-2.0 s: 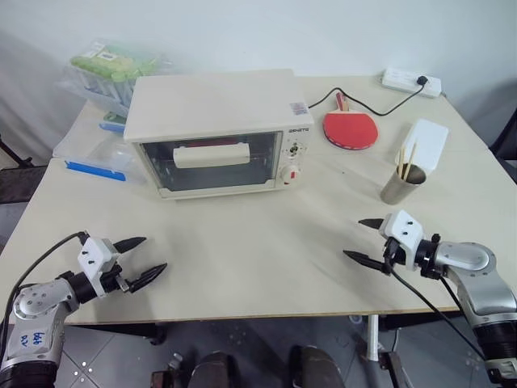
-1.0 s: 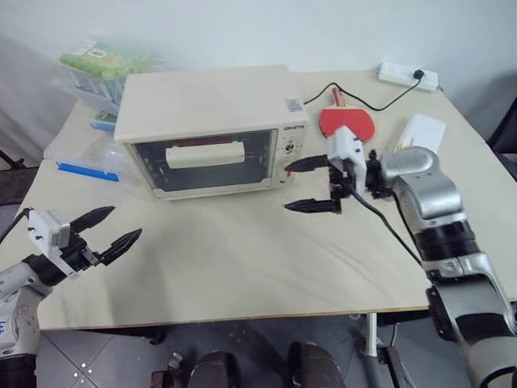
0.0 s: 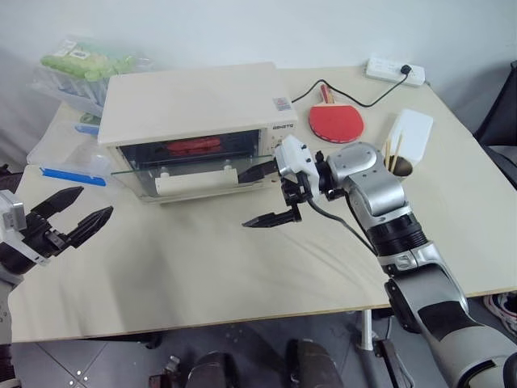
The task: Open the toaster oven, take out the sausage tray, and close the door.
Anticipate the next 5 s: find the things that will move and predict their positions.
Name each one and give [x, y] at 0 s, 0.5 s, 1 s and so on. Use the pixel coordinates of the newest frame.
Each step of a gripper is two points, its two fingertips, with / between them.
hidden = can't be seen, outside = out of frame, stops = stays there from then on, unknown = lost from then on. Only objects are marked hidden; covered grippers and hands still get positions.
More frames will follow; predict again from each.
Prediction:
glass oven door with white handle: [196, 176] [195, 184] [195, 186] [201, 191] [209, 214] [212, 221] [210, 223] stops
left gripper: [83, 187]/[113, 207] [99, 169]/[110, 179] [132, 178]/[136, 181] [141, 184]/[145, 187] [158, 209]/[162, 212] [166, 228]/[170, 230] [150, 221]/[153, 224] [133, 215]/[137, 217] [129, 214]/[132, 216] stops
right gripper: [232, 179]/[242, 225] [231, 191]/[237, 237] [235, 200]/[241, 246] [266, 225]/[274, 264] [282, 216]/[295, 260] [235, 183]/[233, 225] [221, 172]/[212, 209] [208, 162]/[191, 192] [203, 154]/[194, 183] [199, 141]/[193, 167] [197, 137]/[195, 157]

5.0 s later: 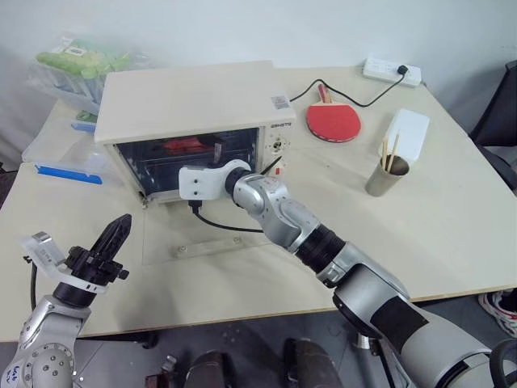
metal baking tray: [191, 141] [191, 140] [192, 139] [192, 141] [190, 146] [194, 157] [197, 163] [200, 167] [202, 169] stops
red sausage: [191, 143] [192, 142] [193, 142] [193, 144] [191, 152] [195, 165] [198, 171] [200, 176] [202, 178] stops
left gripper: [128, 213]/[131, 216] [128, 213]/[131, 215] [127, 210]/[130, 212] [128, 208]/[131, 210] [128, 208]/[131, 210] [127, 205]/[130, 207] [125, 202]/[128, 204] [124, 200]/[127, 202] [126, 198]/[129, 199] [132, 176]/[136, 178] [134, 172]/[143, 174]
right gripper: [197, 137]/[195, 157] [204, 143]/[202, 152] [206, 146]/[204, 151] [205, 149]/[205, 152] [204, 156]/[204, 160] [208, 170]/[208, 172] [212, 177]/[212, 180] [215, 182]/[216, 185] [217, 185]/[218, 188] stops

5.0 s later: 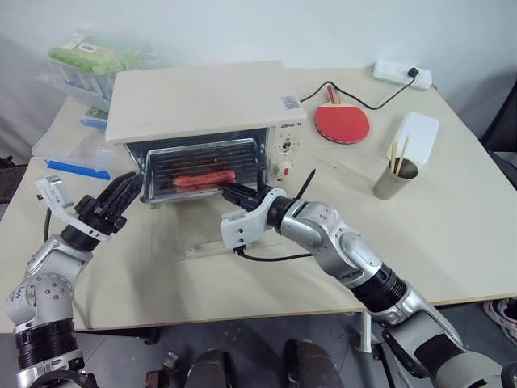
metal baking tray: [203, 170] [203, 170] [204, 171] [201, 172] [202, 199] [201, 199] [204, 204] [203, 210] [206, 225] [201, 234] [179, 247]
red sausage: [204, 179] [203, 179] [205, 180] [206, 189] [208, 212] [208, 212] [212, 216] [213, 220] [219, 238] [216, 246] [197, 255]
left gripper: [134, 172]/[144, 174] [134, 169]/[152, 176] [137, 161]/[154, 170] [131, 160]/[149, 168] [144, 188]/[159, 192] [161, 195]/[166, 193] [173, 208]/[176, 204] [177, 217]/[181, 214] [185, 232]/[188, 229] [179, 245]/[181, 241] [160, 262]/[160, 259]
right gripper: [218, 185]/[219, 188] [216, 186]/[217, 189] [217, 186]/[218, 189] [220, 191]/[222, 195] [224, 212]/[225, 215] [224, 210]/[225, 214] [228, 214]/[229, 217] [228, 217]/[230, 222] [226, 216]/[234, 254] [264, 212]/[274, 256] [294, 214]/[302, 253]

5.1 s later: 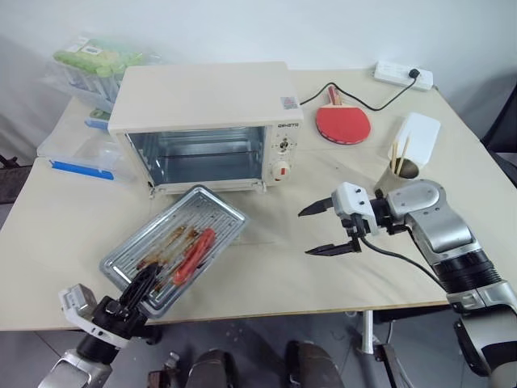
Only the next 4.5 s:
glass oven door with white handle: [210, 217] [210, 217] [210, 217] [206, 199] [201, 167] [200, 158] [198, 158] [201, 158] [194, 159] [181, 162]
metal baking tray: [175, 249] [115, 268] [71, 276] [47, 283] [65, 286] [138, 268] [211, 238] [244, 228] [239, 231] [231, 234]
red sausage: [194, 256] [146, 268] [102, 275] [77, 281] [96, 285] [170, 273] [241, 253] [272, 244] [267, 246] [258, 247]
left gripper: [156, 265]/[157, 262] [104, 291]/[104, 287] [60, 309]/[59, 305] [34, 318]/[33, 314] [52, 316]/[52, 313] [122, 285]/[124, 281] [188, 244]/[191, 242] [217, 232]/[222, 227] [189, 230]/[200, 227] [149, 229]/[162, 234]
right gripper: [297, 215]/[305, 252] [285, 228]/[287, 239] [273, 236]/[274, 238] [264, 223]/[264, 226] [259, 197]/[260, 200] [267, 188]/[268, 191] [282, 206]/[283, 209] [293, 212]/[294, 216] [298, 212]/[299, 222] [303, 212]/[305, 234]

